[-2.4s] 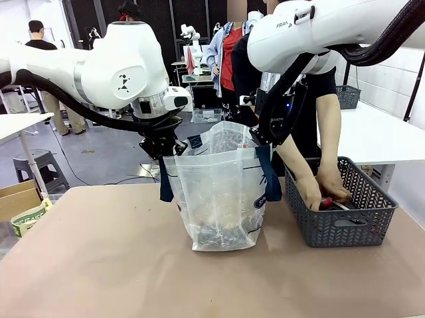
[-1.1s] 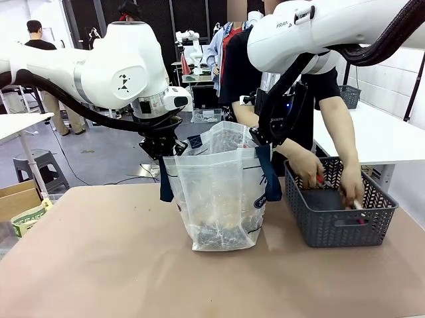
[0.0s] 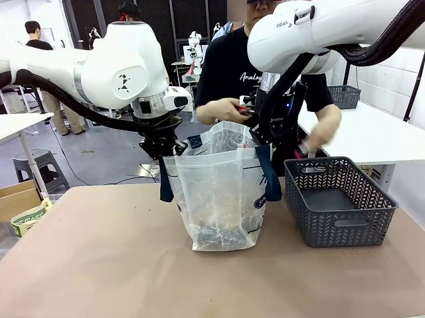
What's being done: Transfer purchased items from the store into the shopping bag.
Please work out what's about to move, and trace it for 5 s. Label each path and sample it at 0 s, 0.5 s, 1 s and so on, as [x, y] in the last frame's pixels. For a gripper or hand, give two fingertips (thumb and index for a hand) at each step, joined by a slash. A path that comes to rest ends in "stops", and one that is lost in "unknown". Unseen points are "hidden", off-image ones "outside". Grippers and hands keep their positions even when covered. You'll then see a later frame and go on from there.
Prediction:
dark gray plastic basket: [339, 202] [339, 202] [339, 202] [339, 202] [339, 202] [339, 202] [339, 202] [338, 201] [333, 192] [341, 151] [353, 123]
red-handled screwdriver: [244, 109] [217, 108] hidden hidden hidden hidden hidden hidden hidden hidden hidden
white marker with black cap: [303, 149] [234, 114] hidden hidden hidden hidden hidden hidden hidden hidden hidden
pink-capped pen: [299, 152] [227, 117] hidden hidden hidden hidden hidden hidden hidden hidden hidden
hand on the left: [243, 103]/[247, 118] [219, 102]/[216, 115] [225, 125]/[215, 147] [223, 136]/[218, 149] outside outside outside outside [288, 157]/[282, 179] [303, 141]/[304, 156] [330, 124]/[334, 133]
hand on the right: [302, 144]/[307, 152] [229, 110]/[234, 120] [223, 129]/[230, 148] [272, 133]/[272, 144] [305, 160]/[307, 171] [310, 167]/[313, 178] [303, 161]/[310, 171] [306, 159]/[309, 169] [306, 153]/[308, 164] [307, 127]/[309, 134] [314, 110]/[319, 114]

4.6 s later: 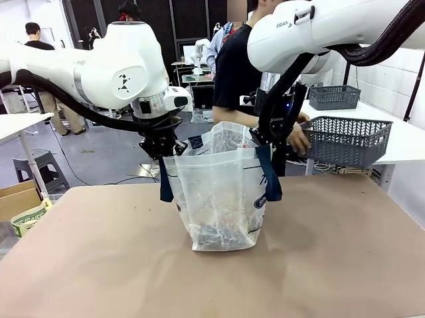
dark gray plastic basket: [343, 141] [355, 119] [362, 120] [369, 122] [377, 124] stops
hand on the left: [307, 137]/[309, 149] [335, 121]/[341, 129] [343, 117]/[349, 125] [351, 113]/[357, 122] [359, 109]/[366, 119] [291, 156]/[287, 166] [277, 174]/[272, 183] [282, 176]/[277, 184] [287, 178]/[281, 186] [284, 177]/[278, 185] [282, 176]/[275, 185]
hand on the right: [307, 121]/[309, 128] [316, 107]/[321, 111] [322, 107]/[325, 111] [327, 106]/[328, 112] [333, 105]/[331, 112] outside outside outside outside [315, 91]/[317, 97] [326, 94]/[326, 100]
robot's left gripper: [171, 172]/[171, 172] [174, 170]/[174, 170] [186, 166]/[185, 166] [189, 166]/[188, 166] [199, 164]/[199, 165] [206, 165]/[205, 165] [211, 162]/[210, 162] [210, 164]/[209, 164] [222, 159]/[212, 161] [226, 155]/[203, 161] [229, 149]/[201, 157]
robot's right gripper: [266, 161]/[266, 161] [262, 161]/[262, 161] [249, 161]/[249, 161] [249, 161]/[249, 161] [242, 157]/[242, 157] [235, 155]/[235, 155] [230, 156]/[229, 156] [229, 157]/[229, 157] [225, 157]/[225, 157] stops

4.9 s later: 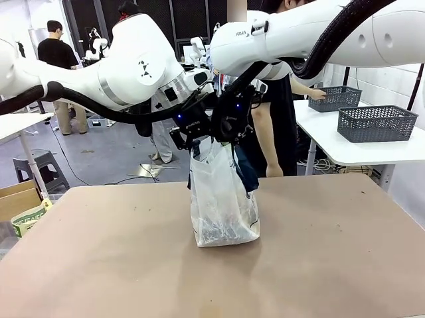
dark gray plastic basket: [335, 99] [340, 104] [346, 108] stops
hand on the left: [282, 176]/[275, 185] [282, 176]/[276, 185] [283, 176]/[277, 185] [282, 176]/[275, 185] [279, 176]/[273, 185] [278, 176]/[272, 185] [280, 175]/[274, 184] [265, 167]/[262, 175] [250, 159]/[251, 167] [251, 159]/[252, 166] [252, 158]/[255, 164]
hand on the right: [325, 93]/[325, 99] [329, 98]/[329, 104] [334, 102]/[332, 108] outside outside outside outside outside [248, 145]/[244, 152] [253, 148]/[248, 154] [254, 149]/[250, 157]
robot's left gripper: [228, 150]/[200, 157] [231, 148]/[204, 157] [230, 146]/[203, 155] [230, 144]/[203, 154] [228, 141]/[201, 151] [229, 147]/[202, 156] [230, 151]/[202, 159] [224, 157]/[205, 161] [218, 159]/[213, 160] [215, 158]/[214, 158] [215, 158]/[214, 158]

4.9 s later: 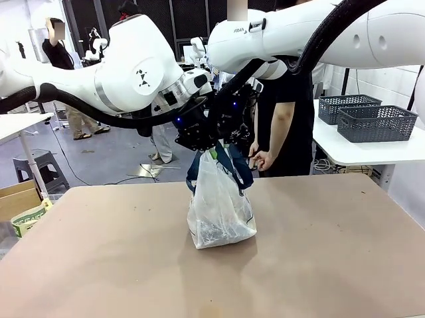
translucent shopping bag with blue handles: [220, 195] [220, 195] [219, 194] [219, 194] [219, 194] [219, 194] [219, 194] [219, 194] [219, 194] [209, 188] [171, 169]
robot's left gripper: [214, 158]/[213, 158] [215, 158]/[214, 158] [215, 158]/[214, 159] [215, 158]/[214, 159] [215, 158]/[214, 159] [215, 158]/[214, 159] [215, 158]/[214, 159] [215, 158]/[214, 159] [215, 158]/[214, 159] [199, 152]/[198, 152] [173, 126]/[172, 126]
robot's right gripper: [219, 155]/[219, 155] [221, 152]/[215, 151] [237, 142]/[217, 136] [266, 144]/[244, 136] [291, 134]/[277, 140] [293, 134]/[280, 143] [292, 134]/[279, 142] [278, 130]/[270, 137] [281, 133]/[278, 138] stops

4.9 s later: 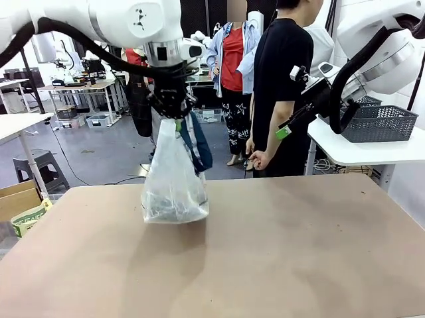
translucent shopping bag with blue handles: [177, 172] [148, 157] [120, 148] [116, 150] [119, 153] [110, 152] [99, 154] [85, 162] [71, 172] [64, 190] [64, 192]
hand on the left: [250, 158]/[252, 164] [249, 161]/[252, 166] [249, 164]/[252, 169] [250, 166]/[253, 171] [251, 167]/[254, 172] [250, 167]/[252, 172] stops
hand on the right: [252, 147]/[247, 154] [251, 151]/[246, 158] [251, 154]/[246, 161] [252, 155]/[247, 163] [252, 156]/[247, 163] [251, 157]/[246, 164] stops
robot's left gripper: [180, 132]/[178, 131] [147, 114]/[146, 114] [107, 110]/[106, 109] [110, 116]/[109, 116] [110, 115]/[109, 115] [105, 117]/[104, 117] [84, 117]/[84, 117] [70, 131]/[69, 131] [57, 141]/[56, 141] [49, 159]/[48, 159] [48, 162]/[47, 162]

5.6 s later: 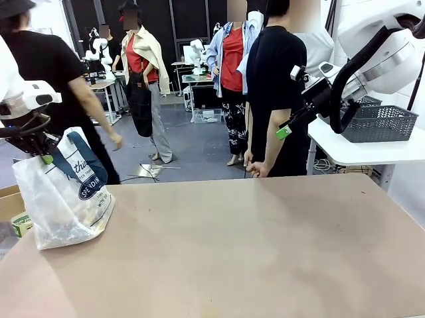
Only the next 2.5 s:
robot's left gripper: [49, 162]/[47, 162] [54, 163]/[41, 161] [57, 156]/[30, 153] [58, 146]/[26, 143] [77, 135]/[50, 130] [118, 130]/[105, 124]

